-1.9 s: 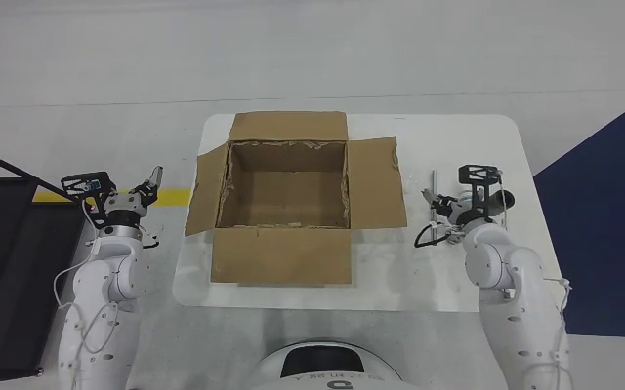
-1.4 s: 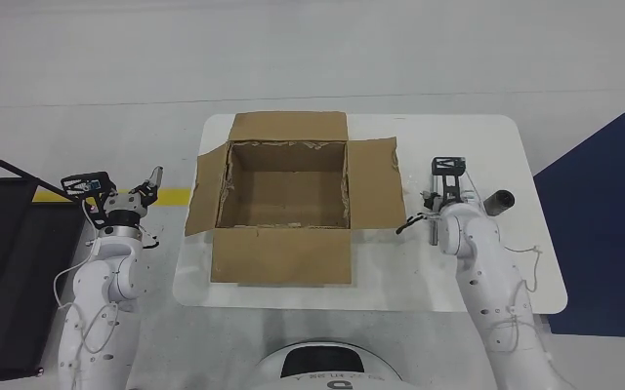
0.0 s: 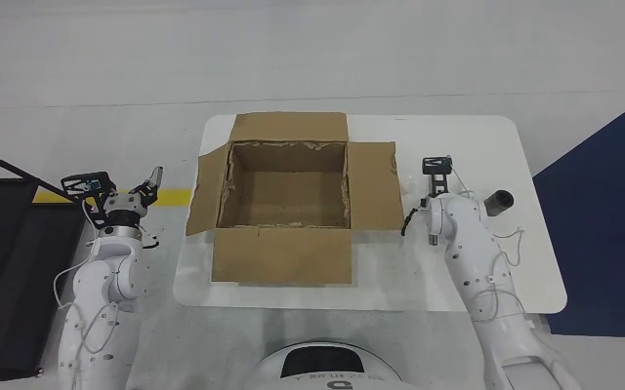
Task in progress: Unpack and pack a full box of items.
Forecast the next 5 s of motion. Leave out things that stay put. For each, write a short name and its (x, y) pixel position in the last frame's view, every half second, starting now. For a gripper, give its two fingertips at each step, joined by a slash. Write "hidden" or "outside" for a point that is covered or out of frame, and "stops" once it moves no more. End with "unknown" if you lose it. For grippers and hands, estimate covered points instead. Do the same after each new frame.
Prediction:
silver metal rod: (434, 208) (441, 201) (450, 194) (456, 186) (450, 182) (444, 178) (432, 174) (365, 166) (309, 173) (293, 191) (291, 202)
robot's right gripper: (428, 201)/(438, 200) (439, 196)/(440, 196) (452, 184)/(453, 184) (462, 175)/(462, 175) (453, 171)/(453, 172) (441, 165)/(440, 165) (441, 164)/(440, 164) (356, 150)/(356, 150) (299, 163)/(299, 163) (291, 184)/(292, 183) (277, 183)/(294, 181)

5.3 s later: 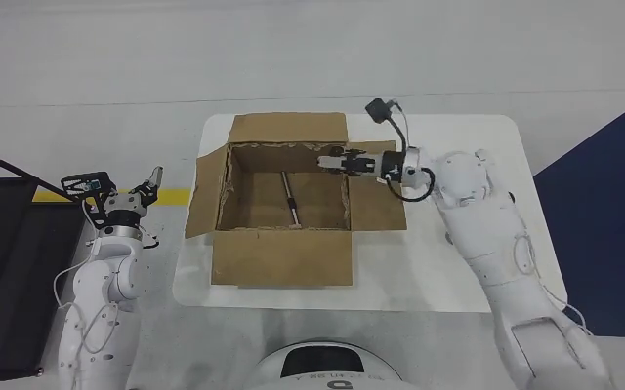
small white bottle: hidden (469, 204) (469, 204) (469, 204) (469, 204) (469, 204) (469, 204) (465, 204) (456, 203) (438, 203) (431, 203)
robot's right gripper: (318, 161)/(328, 157) (441, 137)/(434, 146) (451, 138)/(443, 150) (544, 159)/(549, 193) (514, 183)/(529, 207) (509, 192)/(521, 207) (506, 195)/(519, 207) (498, 196)/(511, 207) (508, 202)/(509, 202) (523, 194)/(523, 195) (527, 191)/(528, 192)

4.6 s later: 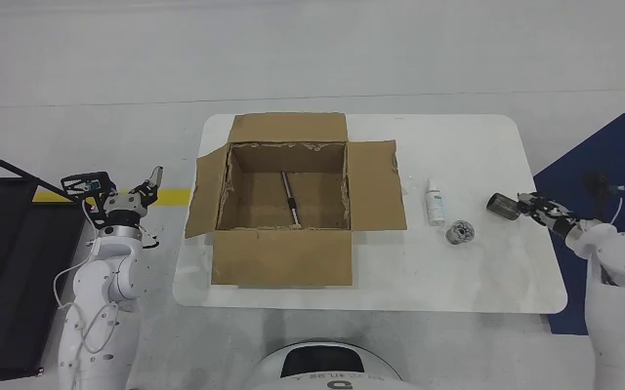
dark metal cylinder: (504, 206) (505, 206) (505, 206) (505, 206) (505, 205) (503, 204) (491, 198) (470, 190) (463, 180) (433, 173) (361, 175)
robot's right gripper: (522, 194)/(522, 195) (528, 192)/(534, 200) (504, 187)/(541, 217) (489, 188)/(536, 215) (486, 189)/(535, 216) (488, 192)/(521, 209) (485, 186)/(516, 202) (458, 179)/(477, 190) (465, 163)/(455, 178) (466, 157)/(450, 174) (358, 151)/(357, 161)

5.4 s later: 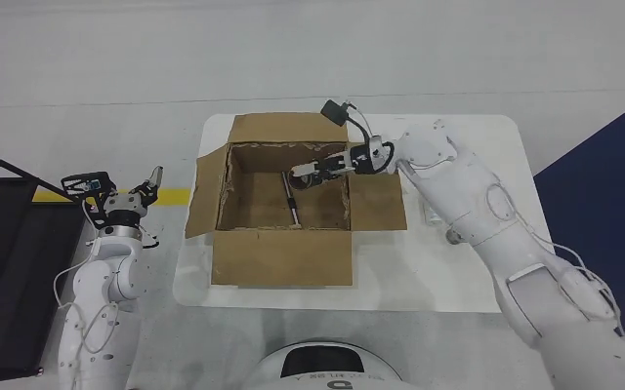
dark metal cylinder: (303, 177) (296, 187) (303, 194) (310, 199) (314, 201) (318, 202) stops
robot's right gripper: (293, 172)/(308, 172) (283, 185)/(306, 172) (288, 193)/(312, 177) (286, 187)/(317, 161) (333, 160)/(356, 139) (441, 160)/(458, 172) (430, 166)/(456, 183) (434, 161)/(467, 186) (426, 181)/(473, 194) (420, 197)/(455, 200) (435, 196)/(443, 197)

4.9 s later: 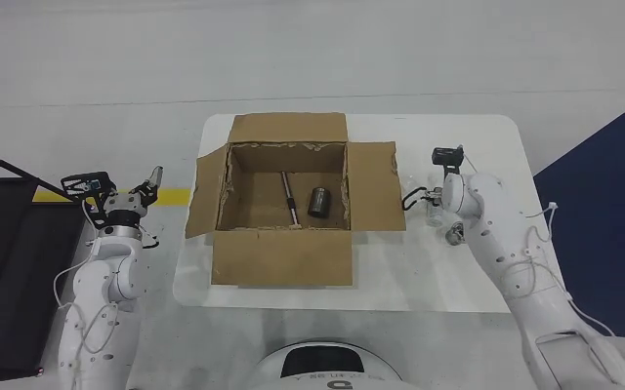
small white bottle: (434, 203) (436, 191) (447, 179) (393, 182) (338, 185) (304, 188) (301, 194) stops
robot's right gripper: (432, 197)/(445, 197) (434, 182)/(441, 184) (443, 168)/(445, 172) (431, 157)/(431, 160) (313, 151)/(318, 151) (299, 178)/(306, 176) (285, 174)/(320, 170) (328, 168)/(358, 154) (379, 175)/(403, 169) (428, 212)/(461, 208) (443, 225)/(487, 227)

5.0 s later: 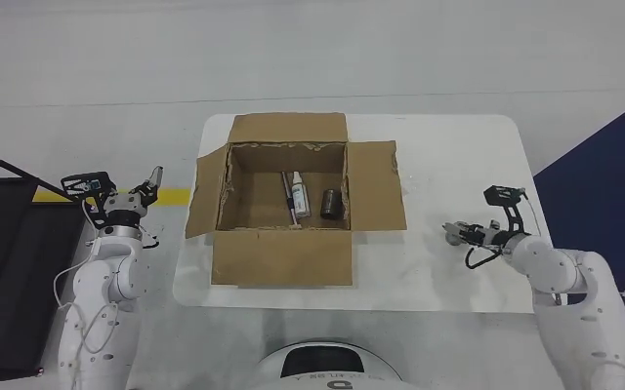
silver metal coupling: (460, 232) (459, 232) (462, 229) (443, 216) (394, 198) (338, 179) (313, 178) (309, 175) (314, 178) stops
robot's right gripper: (443, 225)/(487, 227) (442, 226)/(489, 230) (455, 226)/(474, 228) (440, 203)/(451, 198) (438, 206)/(448, 200) (332, 183)/(346, 169) (300, 182)/(315, 166) (296, 178)/(314, 163) (272, 179)/(313, 145) (380, 165)/(404, 145) (380, 174)/(390, 178)

